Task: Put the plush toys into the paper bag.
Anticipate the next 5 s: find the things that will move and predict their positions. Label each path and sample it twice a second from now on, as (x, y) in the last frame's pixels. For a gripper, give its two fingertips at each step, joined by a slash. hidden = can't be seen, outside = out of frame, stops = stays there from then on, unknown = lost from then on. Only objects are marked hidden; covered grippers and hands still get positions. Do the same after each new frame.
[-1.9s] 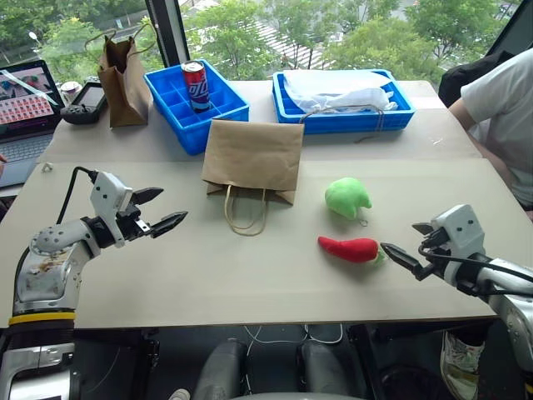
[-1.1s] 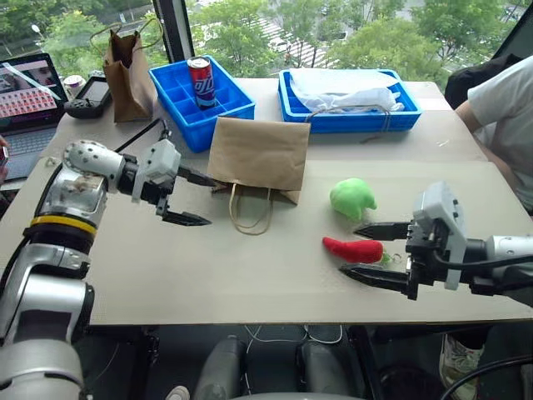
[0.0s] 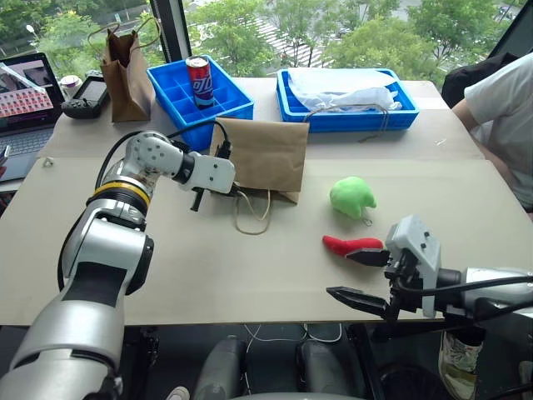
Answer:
brown paper bag: (255, 161) (259, 172) (264, 188) (265, 194) (262, 194) (256, 189) (257, 186) (262, 179) stops
red chili plush toy: (353, 249) (353, 249) (353, 249) (354, 246) (354, 245) (354, 245) (354, 245) (354, 248) (352, 247) (321, 229) (290, 206)
left gripper: (241, 191)/(238, 194) (252, 194)/(250, 198) (265, 202)/(264, 205) (269, 202)/(269, 205) (263, 179)/(262, 182) (243, 149)/(242, 152) (245, 143)/(244, 145) (253, 151)/(252, 153) (256, 158)/(255, 161) (263, 159)/(262, 162) (266, 160)/(266, 162)
right gripper: (345, 255)/(326, 289) (319, 263)/(300, 295) (298, 246)/(292, 254) (283, 219)/(280, 223) (276, 224)/(274, 227) (276, 227)/(274, 231) (280, 228)/(278, 232) (351, 210)/(332, 233) (365, 235)/(351, 253) (336, 226)/(330, 236) (301, 202)/(296, 212)

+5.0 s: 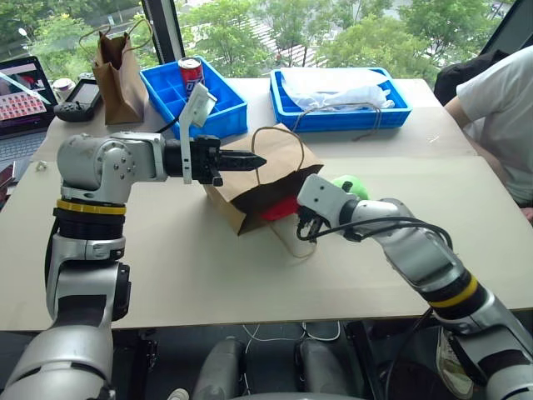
red chili plush toy: (290, 206) (270, 198) (262, 198) (260, 200) (258, 200) (258, 200) hidden hidden hidden hidden hidden
green plush toy: (347, 198) (347, 198) (347, 197) (345, 196) (355, 197) (277, 215) (267, 202) (261, 201) (259, 199) (257, 195) (263, 174)
left gripper: (266, 160)/(266, 162) (269, 162)/(269, 164) (267, 163)/(266, 165) (264, 165)/(263, 167) (261, 166)/(260, 168) (270, 171)/(269, 173) (271, 172)/(270, 174) (271, 171)/(270, 173) (270, 168)/(269, 171) (269, 166)/(268, 168) (258, 150)/(257, 153)
right gripper: (301, 202)/(296, 212) (283, 197)/(275, 209) (308, 183)/(281, 211) (345, 185)/(317, 205) (356, 193)/(348, 201) (285, 210)/(276, 223) (272, 196)/(259, 206) (286, 189)/(267, 212) (289, 214)/(274, 232) (286, 244)/(283, 247) (308, 152)/(305, 157)

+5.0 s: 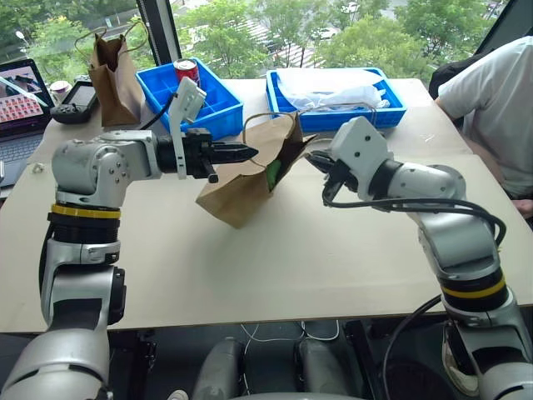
brown paper bag: (254, 171) (261, 204) (260, 202) (260, 202) (260, 202) (262, 202) (271, 201) (276, 197) (278, 201) (277, 199) (274, 201)
green plush toy: (263, 174) (261, 189) (262, 187) (262, 187) (262, 187) (264, 187) (271, 188) hidden hidden hidden hidden
left gripper: (258, 150)/(257, 153) (247, 153)/(247, 156) (247, 147)/(246, 150) (211, 126)/(212, 141) (173, 174)/(171, 204) (223, 209)/(229, 240) (247, 214)/(261, 240) (253, 206)/(271, 228) (257, 203)/(266, 214) (250, 194)/(251, 197) (237, 186)/(238, 193)
right gripper: (308, 152)/(305, 157) (275, 143)/(272, 149) (280, 153)/(278, 158) (309, 114)/(292, 151) (336, 139)/(325, 179) (282, 220)/(281, 224) (254, 221)/(253, 225) (246, 206)/(245, 209) (247, 201)/(247, 204) (272, 211)/(272, 214) (334, 247)/(333, 250)

